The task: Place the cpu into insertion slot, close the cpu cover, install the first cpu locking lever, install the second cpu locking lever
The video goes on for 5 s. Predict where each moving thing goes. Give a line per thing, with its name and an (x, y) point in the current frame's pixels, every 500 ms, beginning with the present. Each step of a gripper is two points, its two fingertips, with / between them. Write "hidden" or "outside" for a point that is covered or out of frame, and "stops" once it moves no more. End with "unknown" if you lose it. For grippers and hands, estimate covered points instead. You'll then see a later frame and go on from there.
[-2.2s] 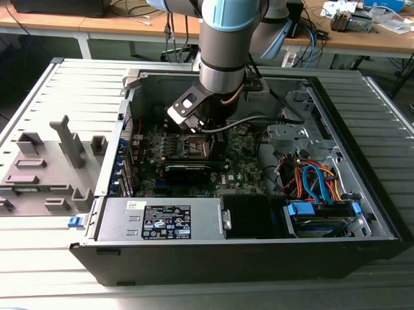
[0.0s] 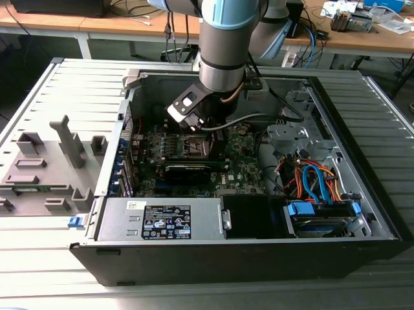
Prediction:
square silver CPU chip: (211, 150) (211, 149) (210, 147) (208, 144) (206, 142) (205, 140) (205, 139) stops
gripper: (213, 158)/(211, 143) (213, 156)/(211, 142) (212, 153)/(210, 139) (209, 152)/(207, 138) (209, 151)/(207, 137) (208, 148)/(206, 135) stops

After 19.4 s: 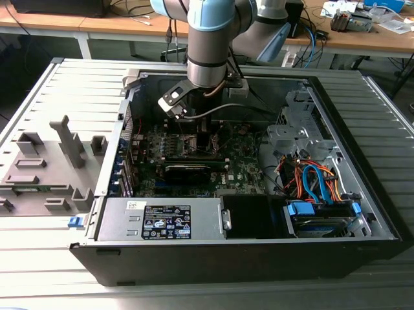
gripper: (201, 152)/(201, 140) (201, 153)/(201, 138) (201, 152)/(201, 138) (202, 148)/(201, 134) (202, 145)/(201, 138) (202, 142)/(201, 142) (202, 144)/(202, 144) (202, 145)/(202, 145) (202, 142)/(202, 142) (202, 137)/(202, 137) (202, 133)/(202, 132)

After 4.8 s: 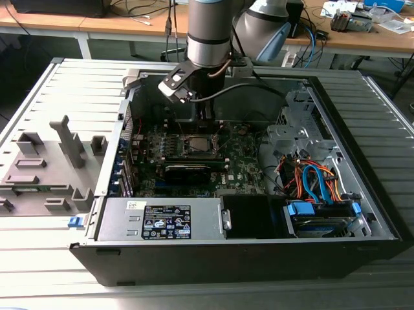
gripper: (202, 134)/(202, 134) (202, 132)/(202, 131) (203, 126)/(203, 126) (203, 125)/(203, 125) (206, 125)/(206, 125) (212, 127)/(212, 127) (220, 128)/(220, 128) (229, 128)/(229, 128) (236, 128)/(236, 128) (238, 130)/(238, 130) (241, 131)/(241, 131)

